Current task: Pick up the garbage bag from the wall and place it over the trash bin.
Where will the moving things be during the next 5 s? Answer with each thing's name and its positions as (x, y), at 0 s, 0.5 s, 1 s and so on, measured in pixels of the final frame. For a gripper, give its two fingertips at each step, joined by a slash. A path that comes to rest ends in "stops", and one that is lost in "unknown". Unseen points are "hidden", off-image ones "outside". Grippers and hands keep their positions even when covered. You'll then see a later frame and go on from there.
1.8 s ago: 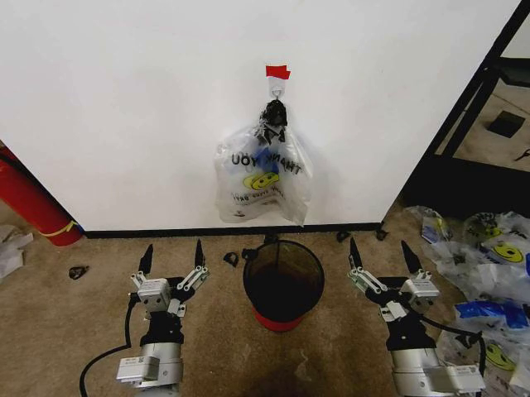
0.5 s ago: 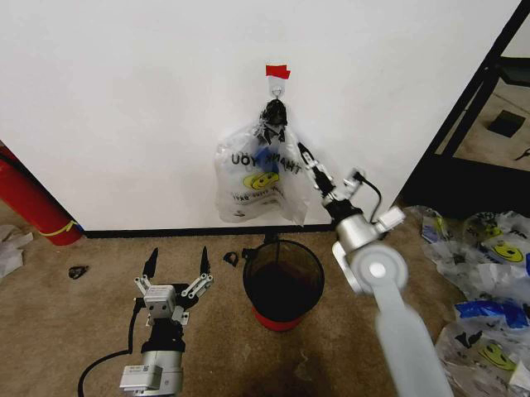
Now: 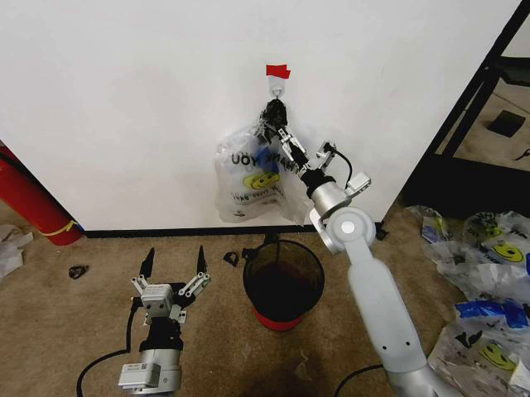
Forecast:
translucent plastic bag with blue handles: (263, 174) (263, 174) (263, 174) (263, 174) (264, 177) (269, 182) (277, 197) (288, 197) (292, 193) stops
robot's left gripper: (156, 250)/(200, 248) (150, 248)/(196, 246) (149, 247)/(195, 244) (148, 247)/(194, 243) (154, 247)/(199, 244) (158, 247)/(203, 244) (162, 247)/(206, 245) (162, 247)/(206, 245) (172, 247)/(215, 248) stops
robot's right gripper: (290, 142)/(278, 125) (280, 135)/(271, 124) (279, 136)/(278, 135) (281, 141)/(281, 141) (285, 182)/(285, 182) (289, 215)/(289, 215) (293, 244)/(293, 244) (296, 261)/(296, 261) (316, 235)/(313, 234) (311, 209)/(295, 209) (301, 204)/(289, 203)

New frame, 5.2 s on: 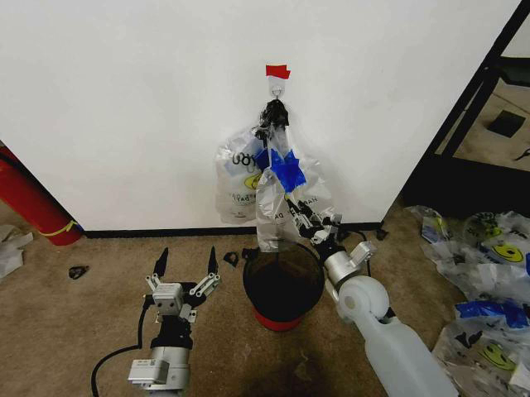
translucent plastic bag with blue handles: (291, 194) (288, 199) (285, 205) (291, 208) (295, 209) (296, 210) (294, 211) (295, 210) (293, 202) (291, 194) (298, 193)
robot's left gripper: (169, 250)/(212, 249) (169, 249)/(212, 248) (172, 249)/(214, 248) (173, 249)/(216, 248) (177, 250)/(219, 249) (179, 250)/(221, 250) (180, 249)/(222, 250) (181, 249)/(223, 250) (196, 246)/(237, 249) (256, 202)/(293, 212) (296, 176)/(326, 194)
robot's right gripper: (298, 202)/(291, 202) (296, 202)/(296, 202) (299, 225)/(299, 225) (304, 241)/(304, 241) (311, 251)/(311, 251) (312, 261)/(312, 261) (310, 271)/(310, 271) (312, 279)/(312, 279) (315, 263)/(315, 263) (307, 240)/(307, 240) (325, 239)/(325, 239)

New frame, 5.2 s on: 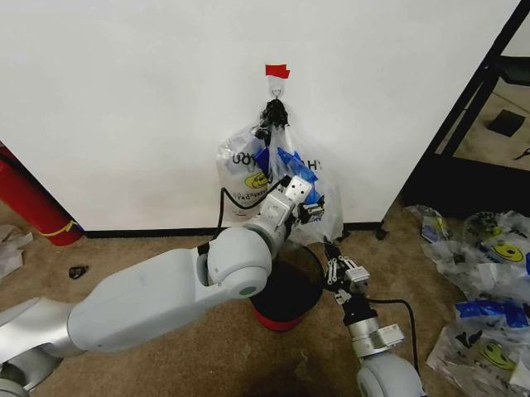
translucent plastic bag with blue handles: (301, 192) (302, 192) (298, 193) (290, 194) (289, 194) (287, 194) (284, 194) (285, 194) (289, 191) (294, 194) (296, 211)
robot's left gripper: (296, 182)/(320, 196) (300, 194)/(306, 197) (288, 198)/(289, 198) (289, 206)/(289, 206) (295, 205)/(295, 205) (291, 204)/(292, 204) (295, 205)/(296, 205) (293, 203)/(293, 203) (280, 198)/(280, 198) (261, 206)/(262, 206) (249, 235)/(249, 235)
robot's right gripper: (326, 239)/(326, 239) (327, 239)/(326, 239) (334, 240)/(332, 240) (389, 230)/(360, 236) (347, 193)/(317, 215) (318, 198)/(298, 220) (304, 188)/(286, 207) (298, 196)/(293, 202) (320, 190)/(320, 190) (341, 198)/(341, 198) (354, 213)/(354, 213)

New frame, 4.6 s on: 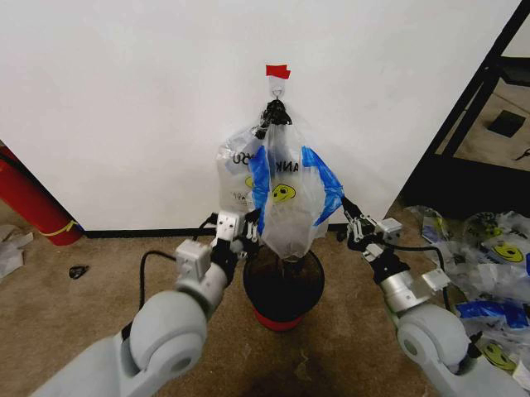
translucent plastic bag with blue handles: (295, 195) (296, 215) (291, 222) (286, 228) (280, 238) (280, 245) (286, 267) (287, 269) (287, 265) (287, 267) (287, 275)
robot's left gripper: (259, 208)/(260, 208) (249, 239)/(249, 239) (242, 227)/(242, 227) (241, 207)/(241, 207) (236, 225)/(236, 225) (234, 255)/(234, 255) (240, 284)/(240, 284) (242, 274)/(242, 274) (237, 280)/(238, 280) (233, 290)/(233, 290) (228, 295)/(228, 295)
robot's right gripper: (343, 200)/(343, 200) (357, 221)/(357, 221) (378, 195)/(378, 195) (352, 193)/(352, 193) (334, 214)/(334, 214) (330, 240)/(330, 240) (340, 269)/(340, 269) (339, 259)/(339, 259) (345, 276)/(345, 276) (349, 288)/(348, 288) (346, 298)/(345, 297)

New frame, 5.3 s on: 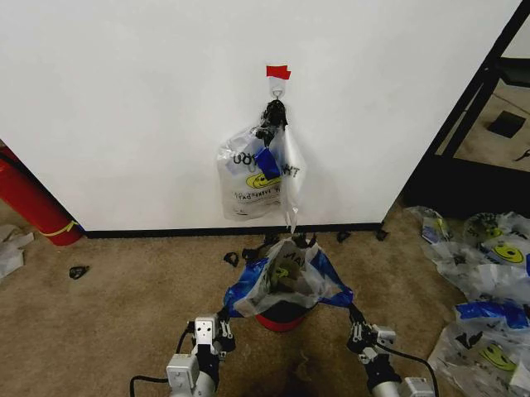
translucent plastic bag with blue handles: (287, 280) (289, 289) (288, 293) (286, 287) (285, 285) (284, 283) (285, 286) (284, 290) stops
robot's left gripper: (227, 308)/(228, 308) (231, 320)/(231, 320) (231, 318)/(231, 318) (228, 307)/(228, 307) (230, 300)/(230, 300) (231, 294)/(231, 294) (223, 298)/(228, 298) (205, 311)/(231, 313) (198, 310)/(235, 317) (181, 278)/(219, 283) (213, 259)/(244, 265)
robot's right gripper: (352, 306)/(352, 306) (348, 308)/(347, 308) (348, 302)/(348, 302) (339, 281)/(338, 281) (336, 279)/(336, 279) (332, 273)/(331, 273) (344, 275)/(341, 275) (368, 284)/(347, 287) (386, 288)/(353, 293) (395, 279)/(361, 283) (402, 270)/(365, 277)

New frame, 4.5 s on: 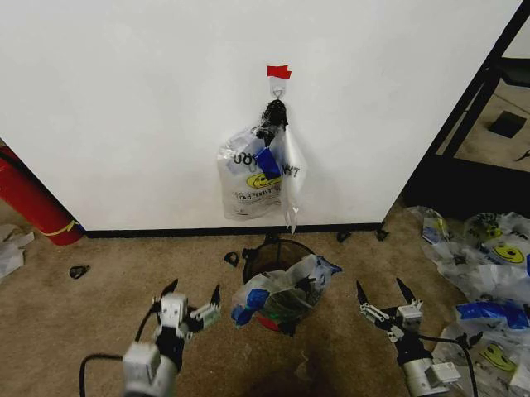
translucent plastic bag with blue handles: (283, 292) (283, 292) (283, 292) (284, 292) (291, 292) (286, 285) (287, 278) (281, 280) stops
black mesh trash bin with red base: (282, 284) (282, 284) (282, 284) (282, 283) (287, 282) (278, 278) (273, 274) (264, 277) stops
robot's left gripper: (181, 278)/(219, 283) (213, 259)/(244, 265) (247, 249)/(273, 256) (249, 252)/(262, 255) (257, 255)/(257, 255) (244, 262)/(245, 262) (240, 270)/(240, 270) (234, 279)/(234, 279) (227, 282)/(237, 275) (213, 258)/(245, 257) (215, 251)/(250, 258)
robot's right gripper: (395, 279)/(361, 283) (402, 270)/(365, 277) (422, 272)/(382, 276) (422, 270)/(383, 273) (422, 272)/(383, 274) (420, 270)/(382, 272) (418, 275)/(379, 276) (415, 276)/(377, 278) (413, 276)/(375, 277) (382, 271)/(348, 273) (345, 260)/(315, 261)

